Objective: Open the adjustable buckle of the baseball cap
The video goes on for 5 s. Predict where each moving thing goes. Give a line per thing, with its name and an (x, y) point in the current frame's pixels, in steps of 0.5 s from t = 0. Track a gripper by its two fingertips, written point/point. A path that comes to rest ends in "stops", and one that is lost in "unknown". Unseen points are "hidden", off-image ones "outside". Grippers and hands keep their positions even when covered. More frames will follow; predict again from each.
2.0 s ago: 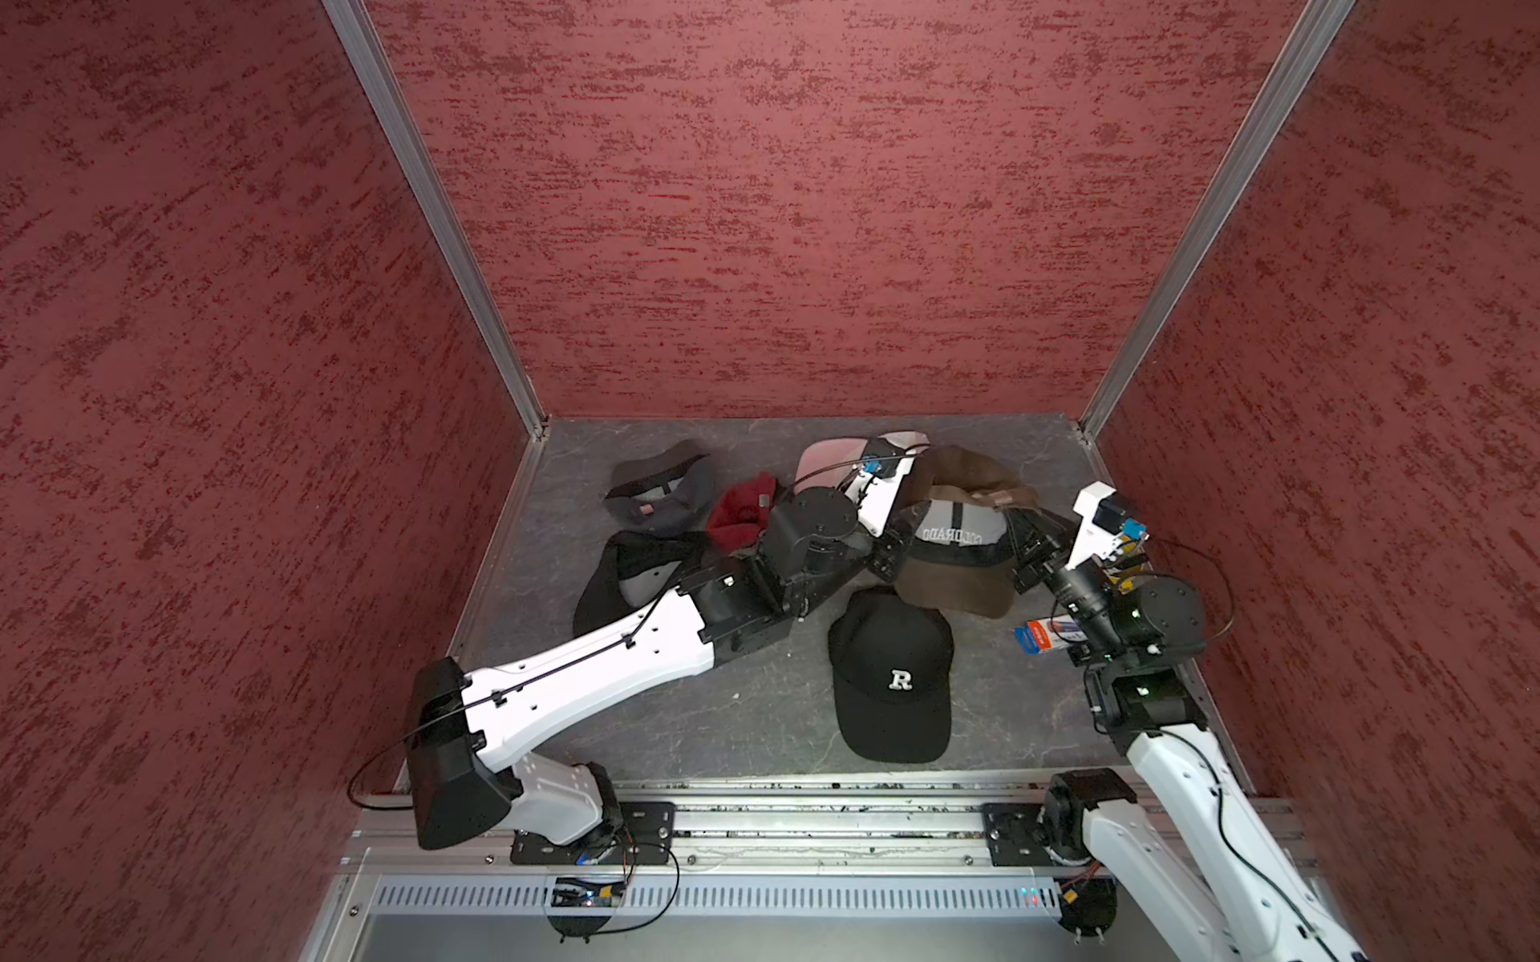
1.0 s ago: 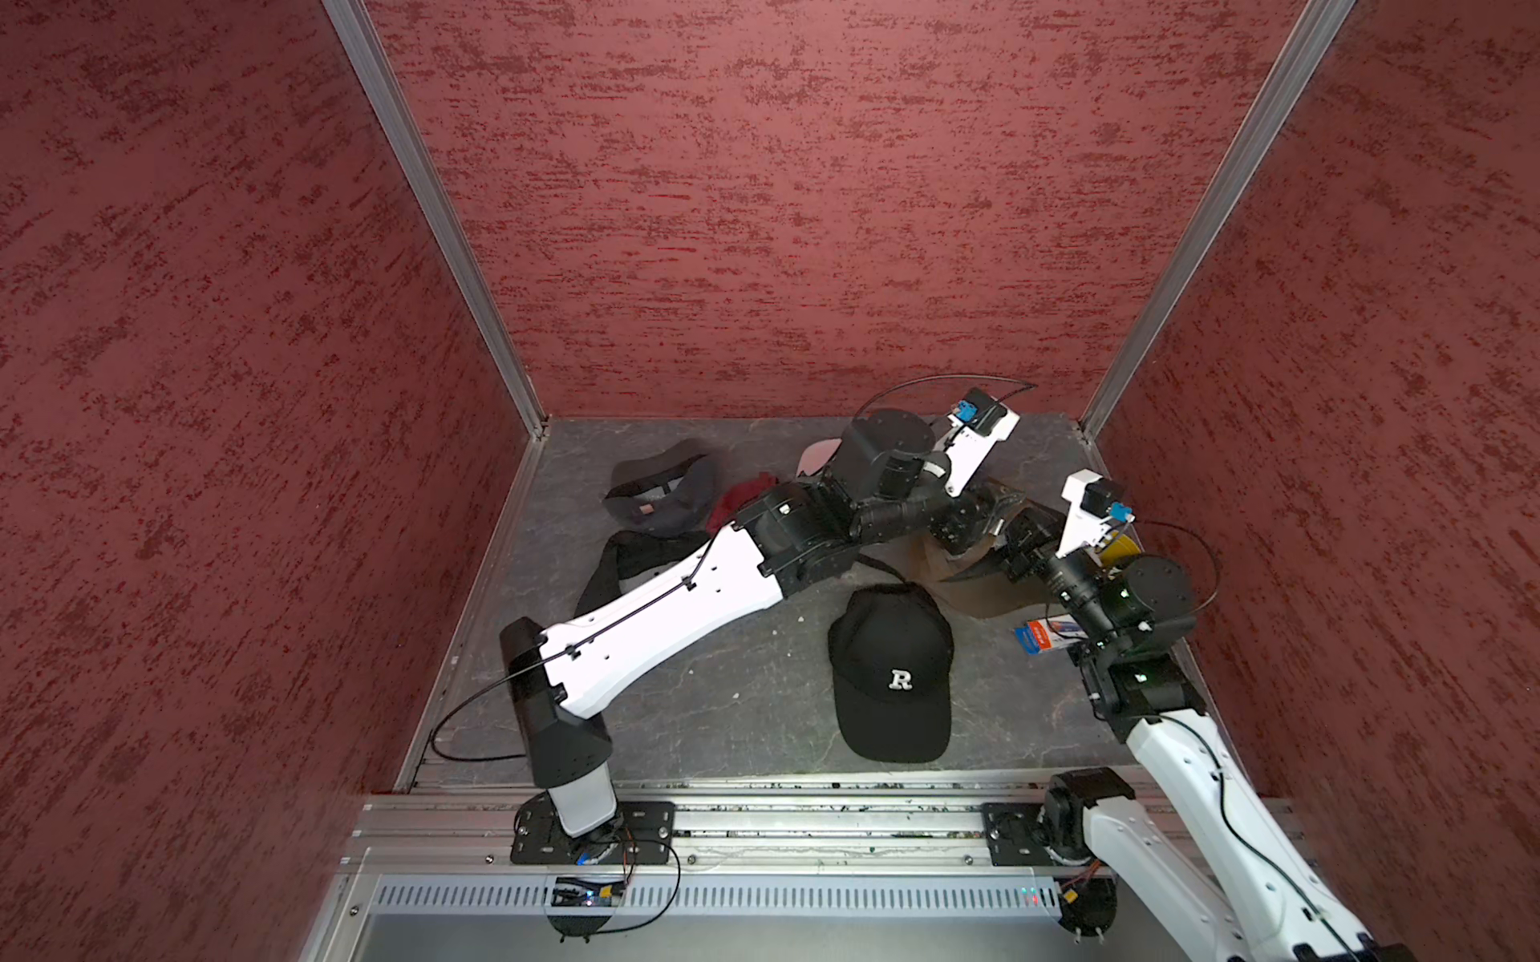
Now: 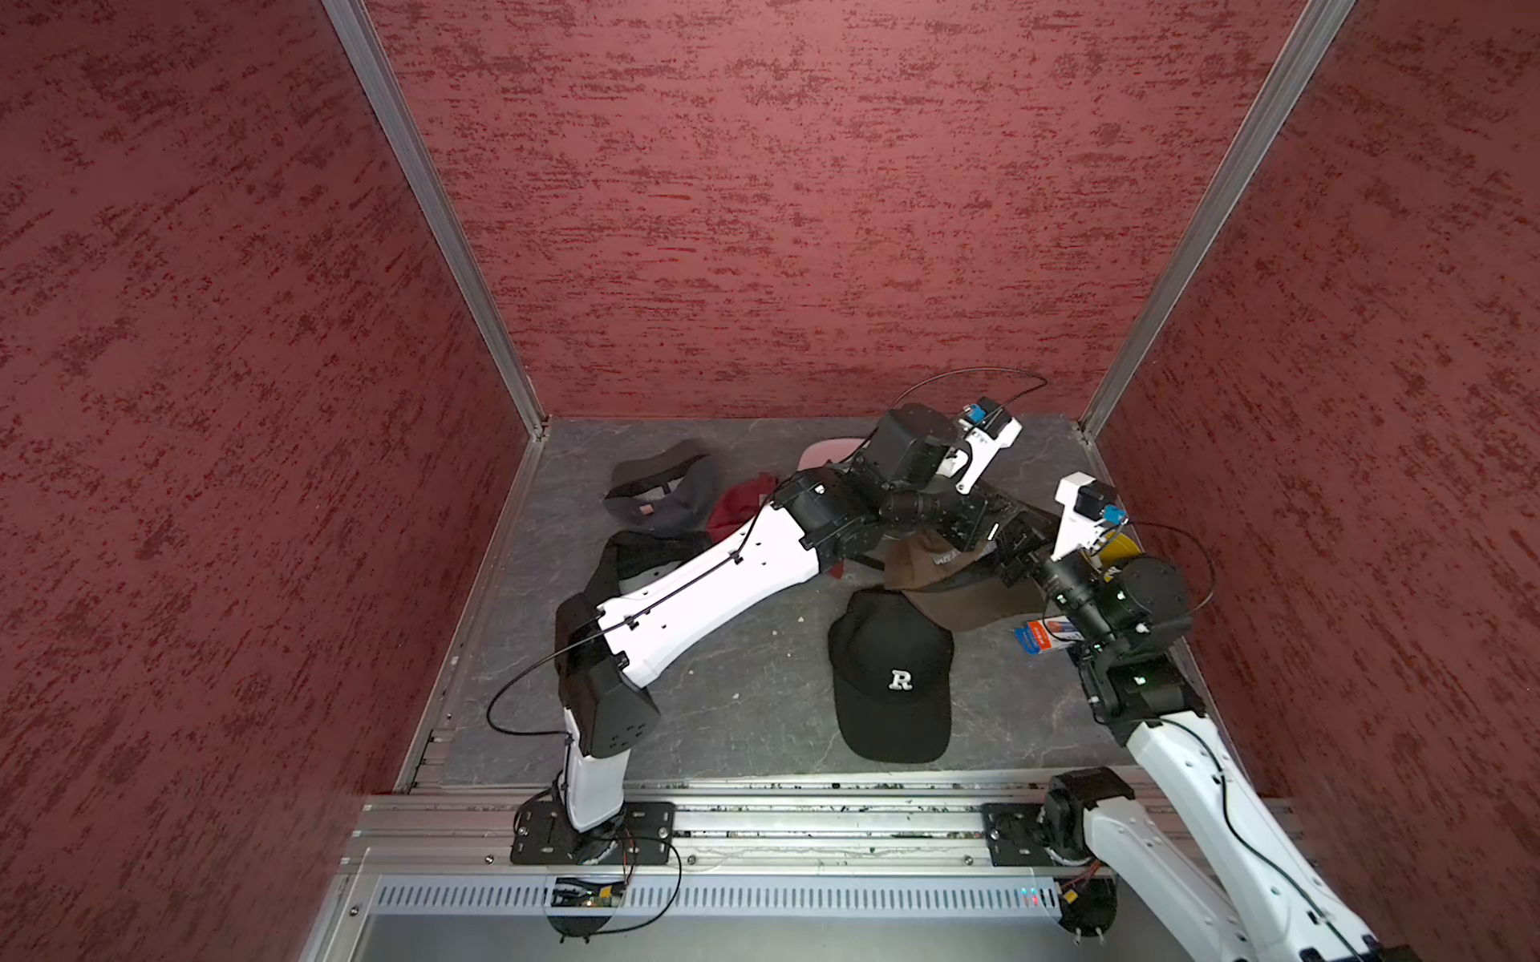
brown baseball cap: (967, 556) (965, 563) (960, 568) (960, 568) (968, 564) (972, 570) (970, 572) (950, 577) (934, 588) stops
robot's left gripper: (1003, 498)/(1017, 508) (1004, 510)/(1006, 511) (996, 512)/(998, 513) (983, 509)/(1006, 531) (945, 530)/(969, 557) (958, 556)/(979, 580) (971, 575)/(972, 577) (968, 571)/(969, 573) (971, 552)/(972, 553) stops
robot's right gripper: (991, 495)/(993, 494) (990, 498)/(991, 497) (984, 499)/(985, 499) (983, 500)/(984, 499) (979, 501)/(980, 501) (980, 500)/(981, 499) (978, 501)/(979, 500) (964, 514)/(983, 503) (956, 534)/(976, 514) (957, 530)/(964, 522) (970, 510)/(971, 509)

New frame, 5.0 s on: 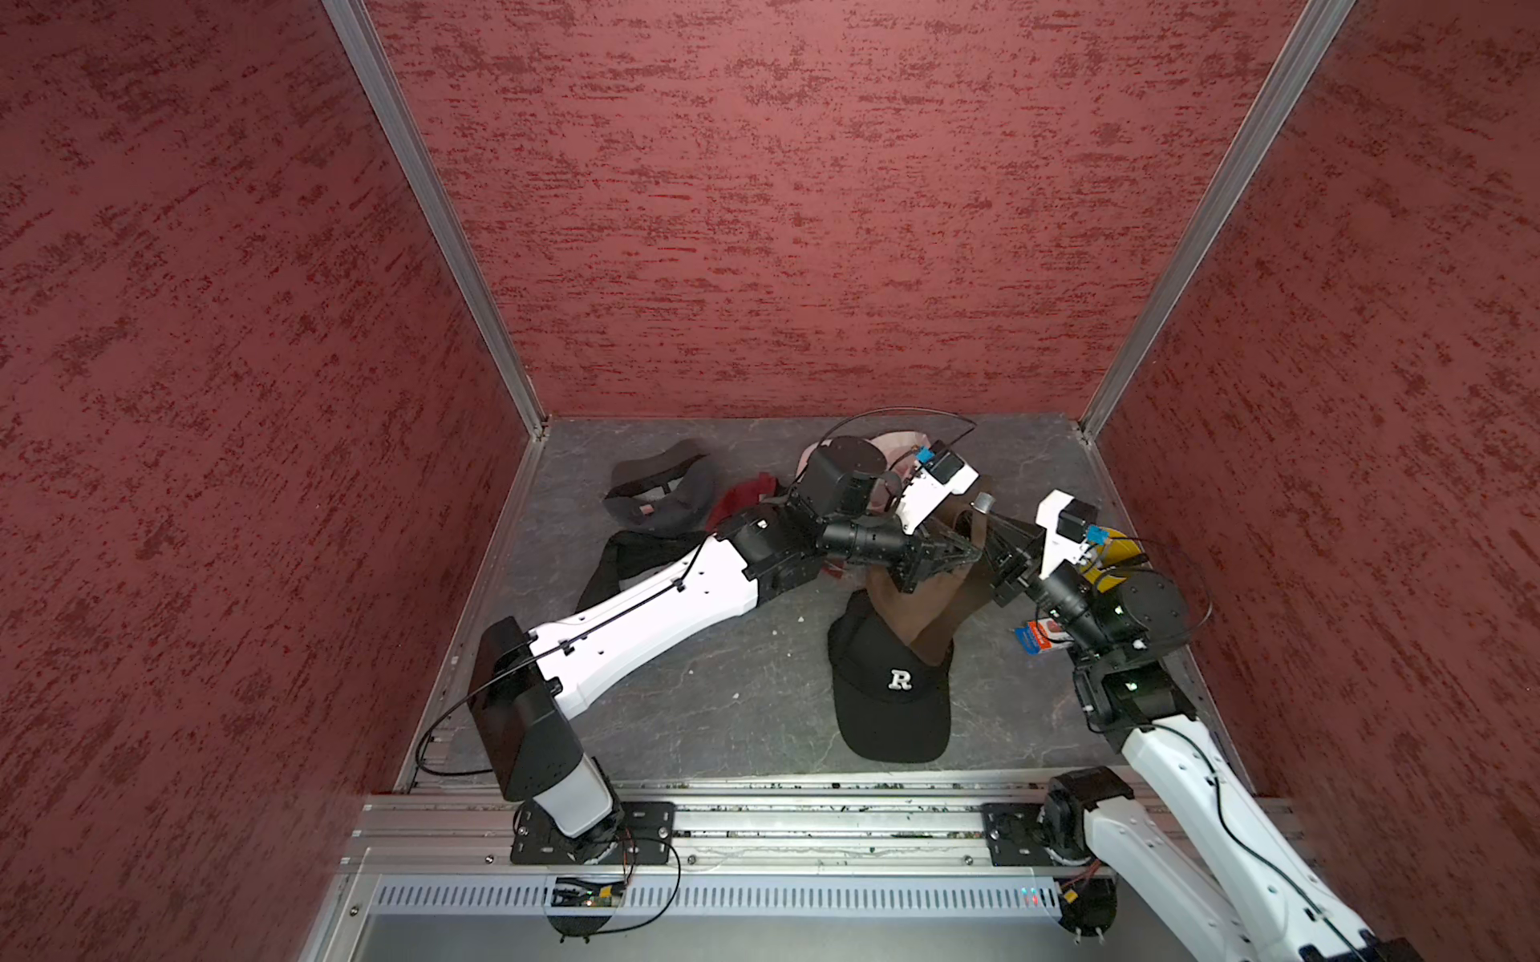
brown baseball cap: (931, 582) (953, 558) (982, 498) (1015, 488) (1023, 474) (1016, 484) (1020, 484) (1039, 494) (976, 514) (894, 544) (819, 608)
robot's left gripper: (978, 556)/(979, 557) (966, 566)/(967, 568) (949, 522)/(970, 545) (963, 512)/(999, 547) (1016, 546)/(1067, 596) (1025, 529)/(1086, 573) (1022, 512)/(1065, 538) (1027, 542)/(1029, 543) (986, 545)/(988, 547) (882, 576)/(885, 577) (808, 636)/(810, 637)
robot's right gripper: (970, 510)/(971, 509) (982, 490)/(983, 489) (1021, 454)/(1022, 454) (1066, 430)/(1067, 431) (1081, 418)/(1082, 419) (1076, 434)/(1077, 435) (1071, 442)/(1072, 443) (1052, 453)/(1053, 453) (1009, 440)/(1028, 450) (981, 460)/(1004, 462) (963, 479)/(986, 479)

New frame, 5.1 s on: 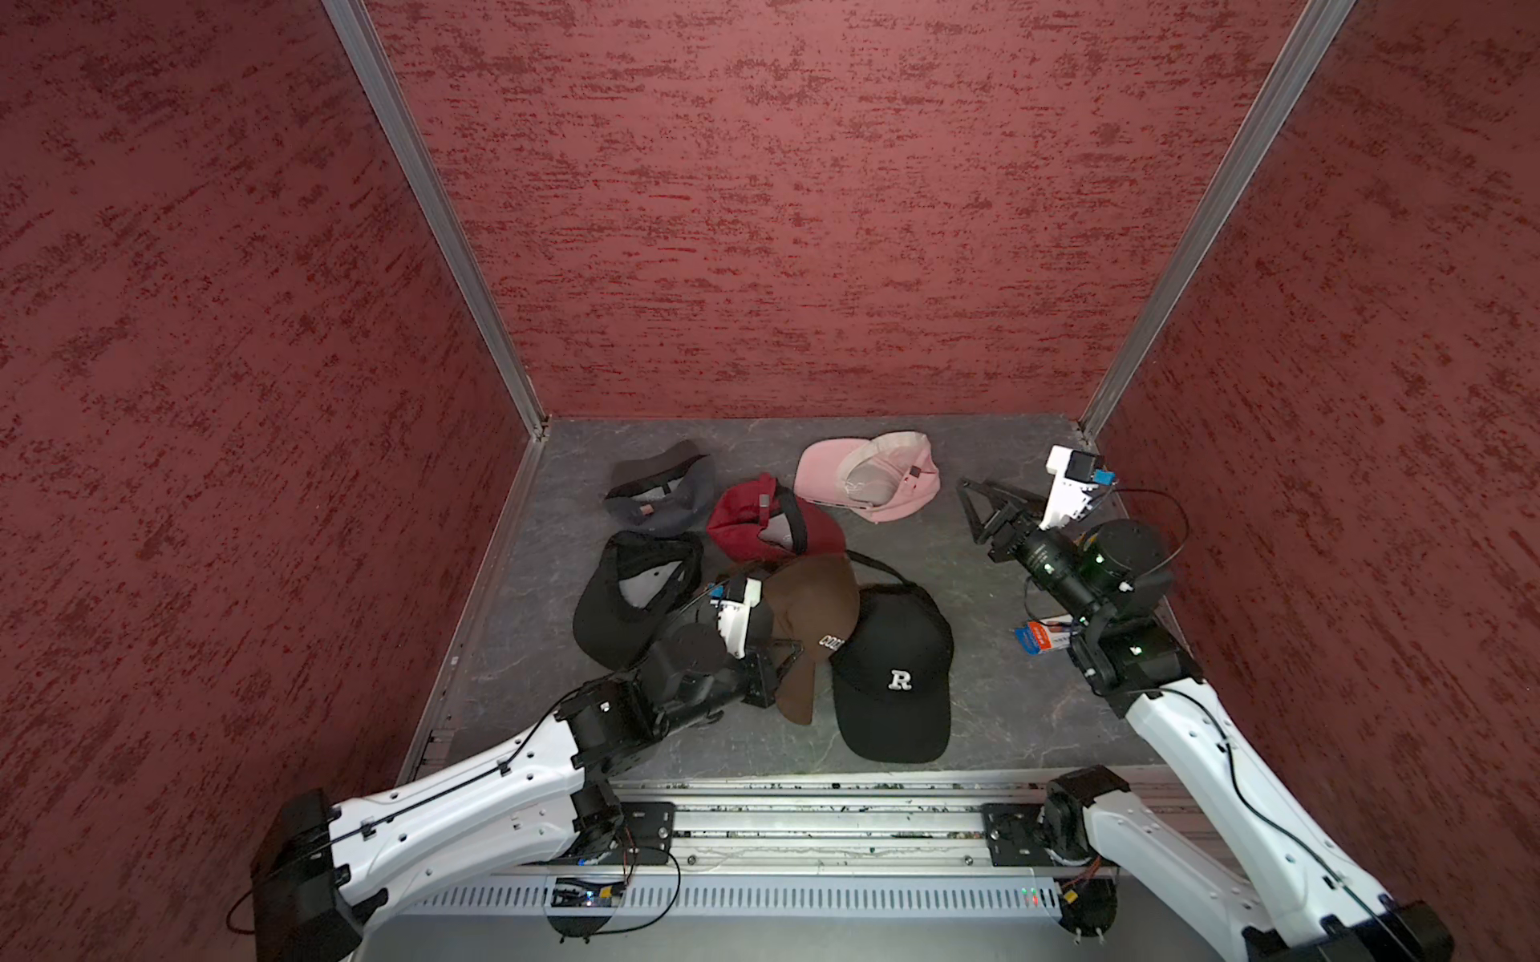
brown baseball cap: (804, 620) (791, 639) (791, 636) (787, 644) (787, 657) stops
pink baseball cap: (869, 476) (869, 476) (869, 476) (869, 476) (868, 476) (867, 476) (865, 474) (865, 471) (873, 471) (902, 471) (928, 469)
robot's left gripper: (799, 647)/(801, 648) (796, 667)/(797, 667) (784, 663)/(789, 662) (755, 677)/(773, 671) (718, 709)/(765, 700) (720, 664)/(782, 665) (714, 610)/(776, 617) (741, 577)/(801, 592) (764, 544)/(824, 564) (807, 489)/(867, 518) (843, 450)/(900, 490)
robot's right gripper: (960, 482)/(982, 482) (950, 488)/(972, 488) (940, 498)/(962, 499) (924, 510)/(947, 515) (910, 505)/(934, 513) (886, 491)/(912, 499) (879, 496)/(904, 503) (898, 498)/(901, 499) (905, 465)/(906, 465) (928, 426)/(929, 426) (963, 402)/(964, 402)

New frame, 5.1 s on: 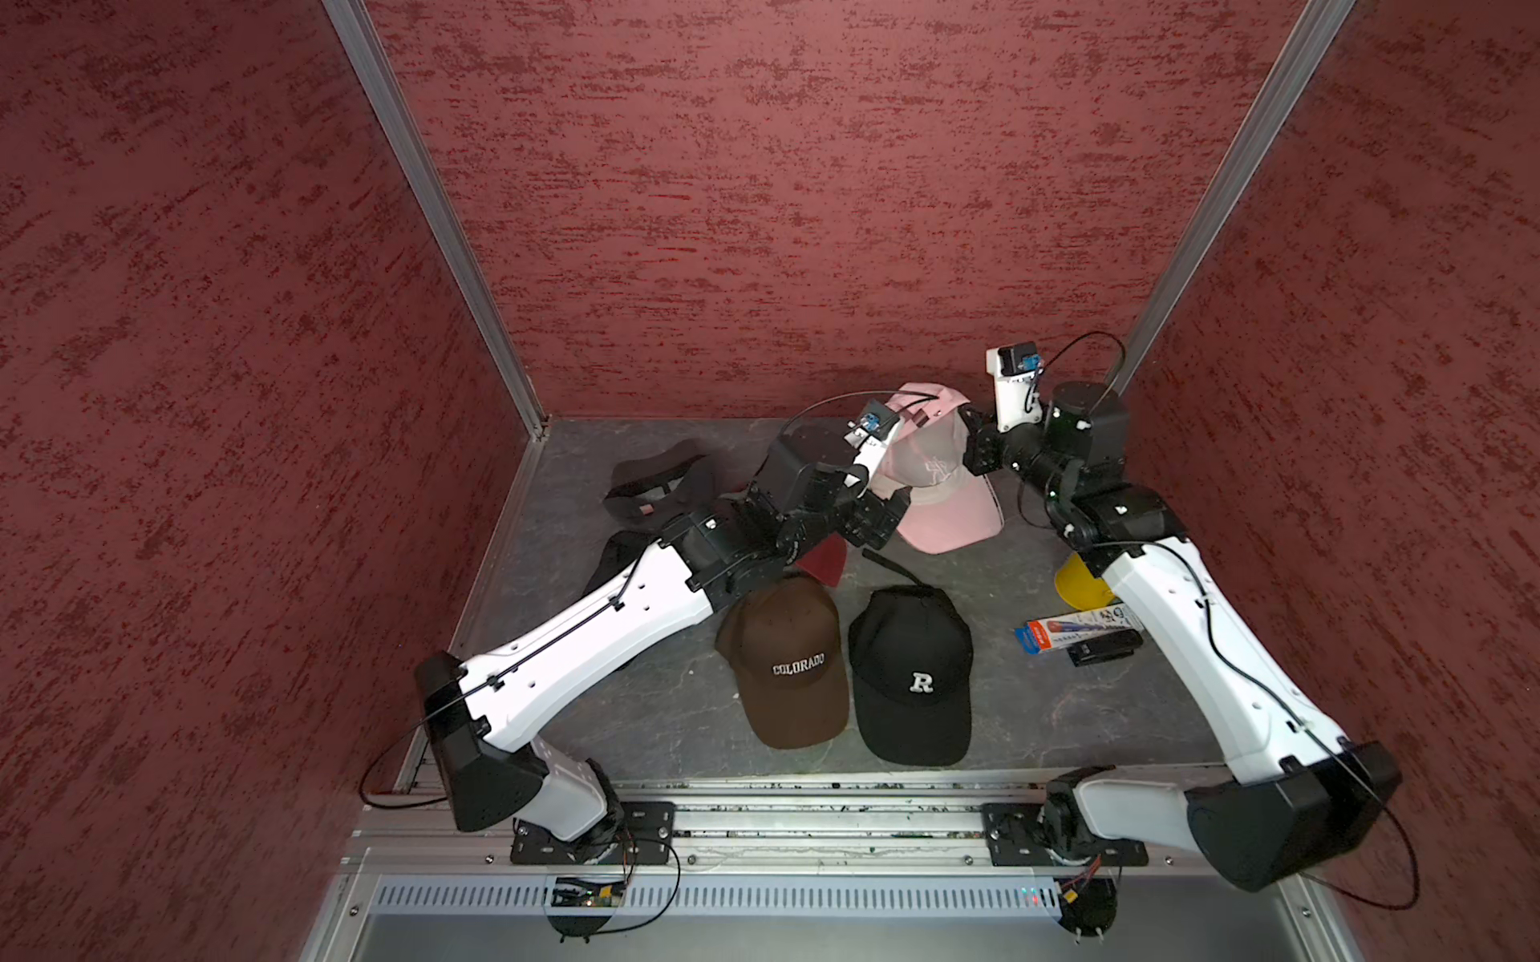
pink baseball cap: (931, 469) (959, 489) (974, 508) (973, 528) (974, 548) (980, 562) stops
robot's left gripper: (852, 450)/(908, 492) (918, 453)/(963, 503) (932, 435)/(969, 472) (955, 460)/(965, 472) (981, 487)/(991, 500) (993, 510)/(1003, 525) (995, 516)/(1010, 538) (992, 510)/(1015, 548) (991, 500)/(1014, 543) (1016, 464)/(1042, 504) (1032, 480)/(1042, 492)
robot's right gripper: (965, 405)/(967, 405) (988, 423)/(989, 423) (994, 440)/(995, 439) (993, 464)/(994, 464) (994, 484)/(1008, 476) (1003, 492)/(1005, 491) stops

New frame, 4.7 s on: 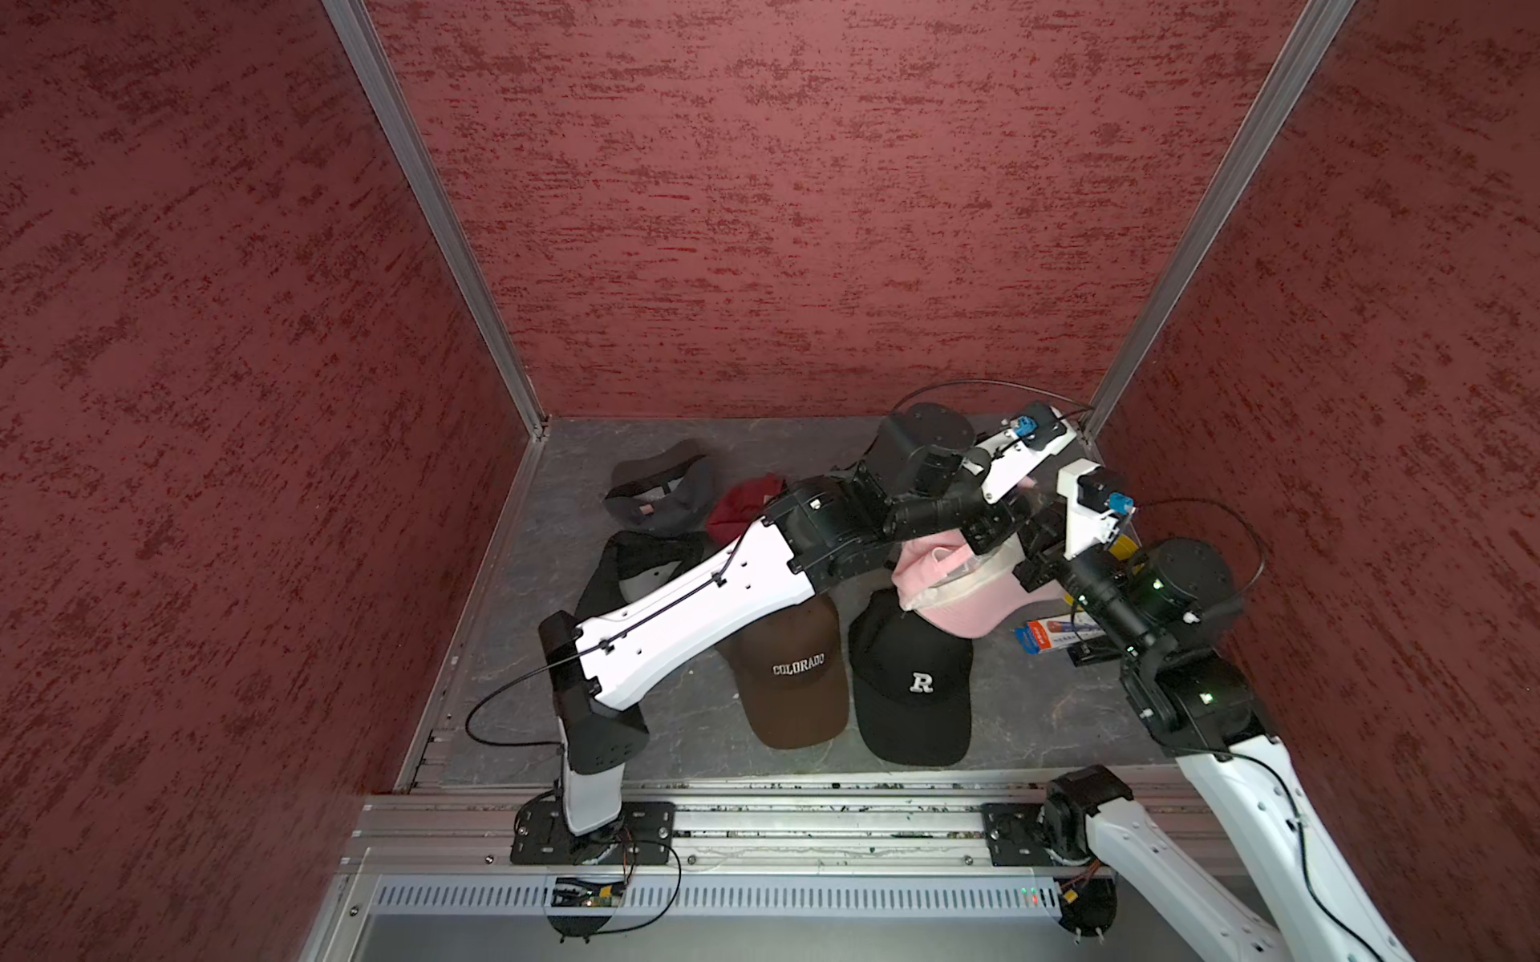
pink baseball cap: (972, 563) (967, 570) (964, 570) (964, 567) (968, 563) (967, 560) (959, 558) (956, 564) (953, 574) (943, 595) (951, 605)
robot's left gripper: (1028, 461)/(1053, 498) (1035, 487)/(1037, 490) (1021, 502)/(1022, 504) (1008, 511)/(1009, 513) (1016, 531)/(1018, 533) (984, 497)/(1016, 539) (932, 503)/(954, 528) (956, 536)/(975, 560) (979, 539)/(981, 541) (988, 549)/(990, 552) (994, 554)/(996, 556)
robot's right gripper: (1006, 490)/(1007, 490) (1005, 490)/(1006, 489) (999, 489)/(1000, 488) (989, 491)/(990, 490) (988, 489)/(990, 489) (985, 489)/(986, 488) (976, 486)/(978, 486) (974, 487)/(975, 486) (972, 489)/(974, 488) (977, 519)/(999, 502) (982, 525)/(996, 514)

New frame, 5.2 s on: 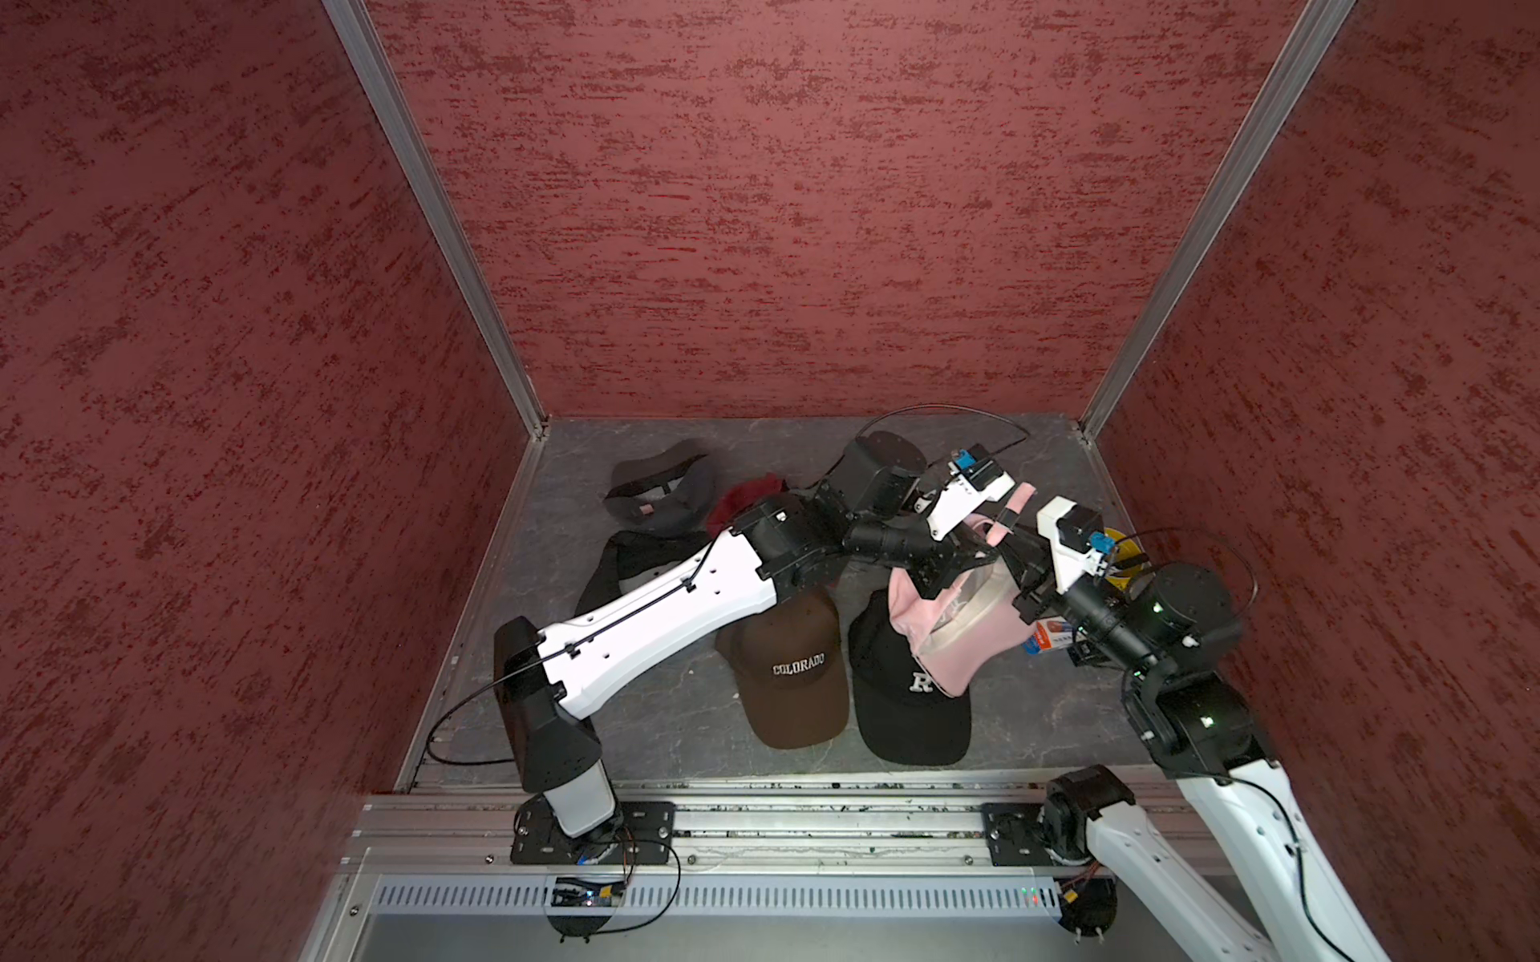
pink baseball cap: (960, 606) (960, 601) (970, 589) (985, 544) (1002, 513) (1002, 493) (1009, 488) (1011, 492) (1020, 494) (976, 490) (957, 501)
robot's left gripper: (994, 555)/(996, 557) (990, 556)/(992, 558) (977, 559)/(978, 561) (961, 494)/(988, 520) (981, 478)/(1026, 511) (1001, 515)/(1052, 555) (1000, 525)/(1048, 556) (1024, 530)/(1035, 537) (1008, 535)/(1011, 536) (968, 510)/(970, 510) (956, 509)/(958, 509)
robot's right gripper: (985, 524)/(990, 520) (995, 513)/(999, 510) (1008, 500)/(1010, 499) (1033, 463)/(1035, 463) (1057, 435)/(1059, 436) (1059, 427)/(1061, 428) (1064, 427)/(1065, 427) (1063, 428)/(1065, 429) (1052, 423)/(1083, 431) (1084, 436)/(1131, 443) (1054, 476)/(1100, 483)

